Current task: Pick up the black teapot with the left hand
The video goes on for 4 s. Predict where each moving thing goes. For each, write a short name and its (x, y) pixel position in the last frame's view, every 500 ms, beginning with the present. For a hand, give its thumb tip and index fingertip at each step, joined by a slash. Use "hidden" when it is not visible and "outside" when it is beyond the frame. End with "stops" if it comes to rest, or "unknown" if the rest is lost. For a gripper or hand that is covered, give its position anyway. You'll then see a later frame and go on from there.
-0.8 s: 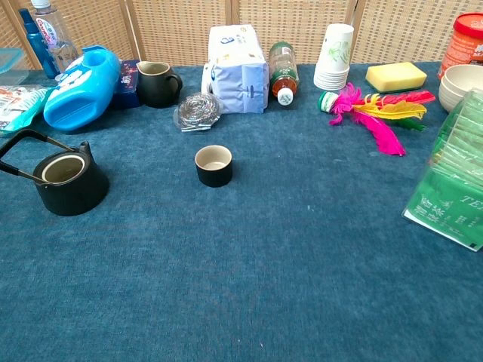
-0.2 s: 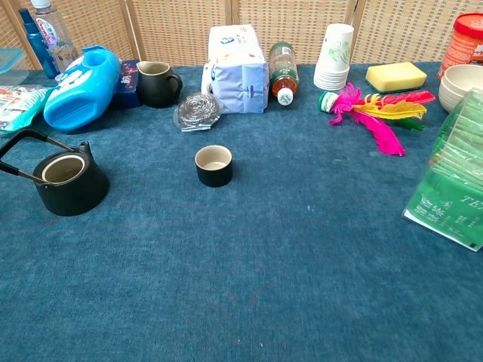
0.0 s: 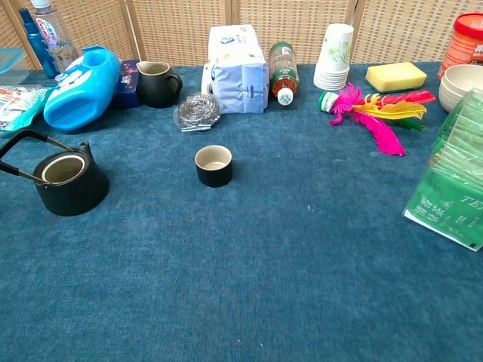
black teapot: (66, 179) (66, 179) (66, 179) (67, 178) (60, 184) (46, 194) (40, 173) (39, 134) (48, 106)
left robot hand: outside (7, 107)/(8, 123) (25, 108)/(27, 124) (47, 108)/(50, 124) (56, 113)/(51, 129) (57, 120)/(38, 138) (54, 105)/(24, 116) (69, 81)/(32, 86) (94, 75)/(60, 73)

